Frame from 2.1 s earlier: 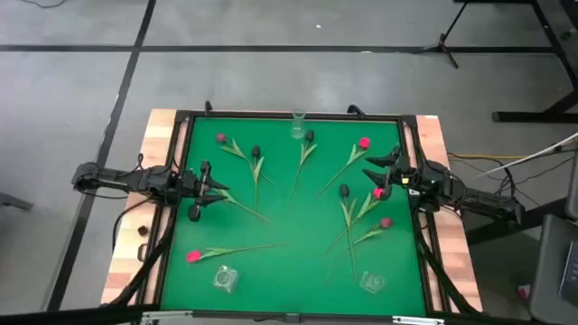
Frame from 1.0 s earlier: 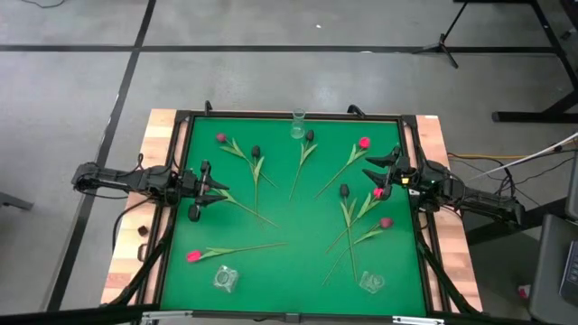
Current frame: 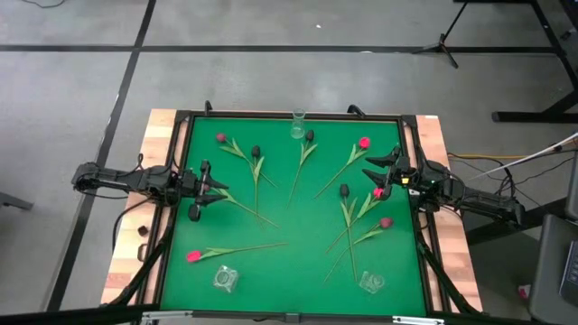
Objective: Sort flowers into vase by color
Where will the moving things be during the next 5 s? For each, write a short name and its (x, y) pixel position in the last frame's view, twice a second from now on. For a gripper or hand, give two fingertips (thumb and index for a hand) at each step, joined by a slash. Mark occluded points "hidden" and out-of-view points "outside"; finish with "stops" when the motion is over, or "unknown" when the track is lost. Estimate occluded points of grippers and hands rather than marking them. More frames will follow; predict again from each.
robot's left gripper: (229, 190)/(228, 197) (229, 184)/(229, 192) (227, 184)/(225, 192) (222, 180)/(220, 188) (221, 169)/(219, 175) (220, 166)/(218, 171) (220, 163)/(218, 170) (246, 171)/(247, 182) (243, 181)/(246, 192) (242, 178)/(247, 186) (235, 185)/(238, 194)
robot's right gripper: (363, 170)/(366, 160) (362, 171)/(365, 160) (363, 171)/(365, 161) (363, 169)/(365, 160) (364, 168)/(366, 159) (364, 168)/(366, 159) (364, 166)/(367, 157) (367, 162)/(369, 153) (364, 165)/(367, 156) (355, 151)/(359, 141) (336, 158)/(340, 148)

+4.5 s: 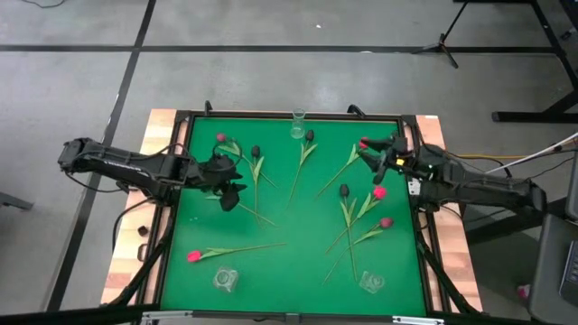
mauve tulip: (233, 201) (233, 201) (233, 201) (233, 201) (235, 200) (239, 198) (244, 196) (248, 189) (251, 176) (254, 163) (256, 142)
black tulip: (256, 182) (256, 182) (256, 182) (256, 182) (257, 182) (259, 182) (261, 182) (264, 181) (270, 179) (277, 177) (279, 177)
robot's left gripper: (242, 178)/(247, 186) (235, 185)/(238, 194) (234, 191)/(237, 202) (231, 193)/(232, 203) (231, 195)/(232, 204) (230, 199)/(231, 206) (235, 198)/(235, 199) (245, 190)/(245, 190) (238, 178)/(239, 179) (243, 160)/(243, 161) (250, 144)/(250, 144)
robot's right gripper: (355, 151)/(359, 141) (336, 158)/(340, 148) stops

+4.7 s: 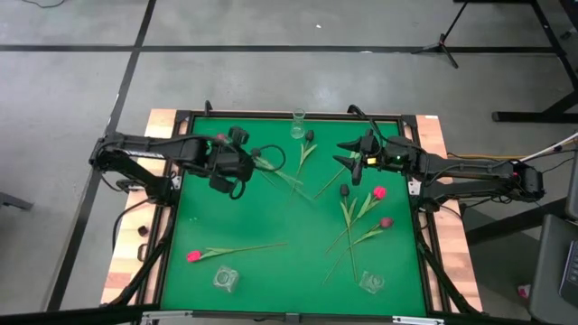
mauve tulip: (255, 158) (257, 132) (259, 106) (262, 79) (272, 71) (278, 70) (280, 71) (281, 70) (281, 67) (285, 70) (288, 74)
human hand: outside outside outside outside (204, 313)/(212, 307) (217, 307)/(224, 299) (221, 299)/(228, 293) (221, 292)/(228, 285) (220, 282)/(227, 275) (228, 285)/(235, 277) (233, 288)/(241, 280)
robot's left gripper: (245, 155)/(244, 156) (255, 149)/(254, 149) (262, 117)/(261, 117) (264, 76)/(264, 76) (279, 66)/(278, 66) (284, 70)/(283, 70) (282, 69)/(281, 69) (281, 66)/(281, 66) (285, 67)/(284, 67) (291, 67)/(290, 67) (289, 74)/(289, 74)

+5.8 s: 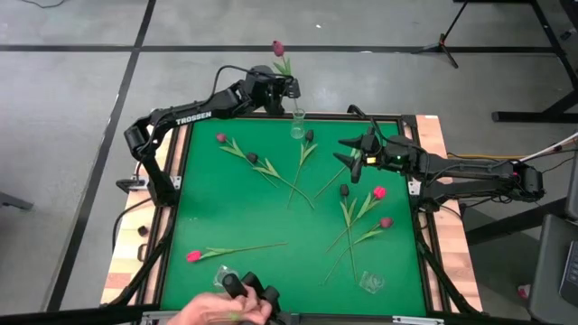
mauve tulip: (288, 81) (293, 93) stops
human hand: (237, 293)/(247, 286) (237, 294)/(247, 287) (226, 298)/(239, 290) (210, 304)/(228, 293) outside outside outside outside outside outside outside
robot's left gripper: (292, 81)/(291, 81) (296, 83)/(289, 83) (298, 85)/(290, 88) (293, 93)/(289, 101) (274, 106)/(281, 114) (263, 158)/(272, 162) (251, 140)/(261, 138) (237, 148)/(245, 143) (236, 144)/(246, 144) (245, 145)/(255, 144) (235, 142)/(244, 139)
robot's right gripper: (334, 153)/(339, 141) (333, 155)/(340, 140) (333, 155)/(340, 140) (333, 155)/(340, 140) (333, 157)/(340, 142) (333, 161)/(338, 146) (333, 162)/(338, 147) stops

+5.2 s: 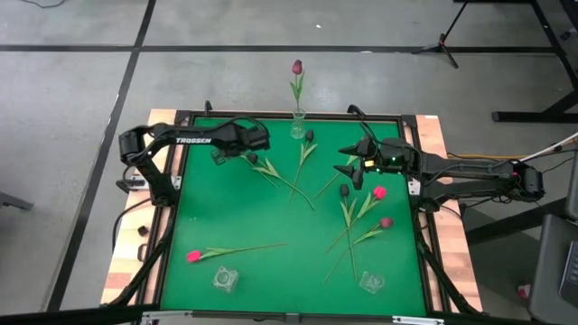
mauve tulip: (246, 160) (246, 160) (246, 160) (246, 160) (246, 160) (246, 160) (246, 160) (246, 160) (247, 161) (248, 159) (248, 146)
robot's left gripper: (234, 148)/(242, 144) (232, 152)/(240, 148) (236, 151)/(243, 146) (236, 151)/(243, 146) (237, 153)/(244, 148) (239, 155)/(246, 150) (239, 158)/(246, 153) (241, 156)/(245, 154) (243, 156)/(243, 156) (245, 154)/(245, 154) (246, 140)/(246, 140)

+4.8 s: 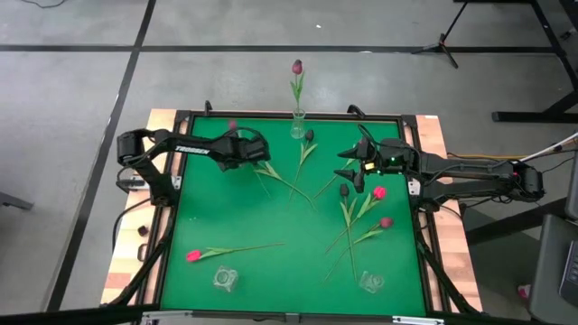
mauve tulip: (249, 158) (252, 126) (263, 99) (273, 83) (281, 75) (286, 72) (288, 72) (290, 72) (294, 74) (300, 75) (302, 78)
robot's left gripper: (246, 149)/(246, 149) (255, 123)/(255, 123) (264, 92)/(264, 92) (277, 80)/(277, 80) (280, 72)/(280, 72) (291, 72)/(291, 73) (291, 72)/(292, 72) (292, 71)/(292, 71) (301, 67)/(301, 67) (305, 74)/(306, 74) (308, 80)/(308, 80)

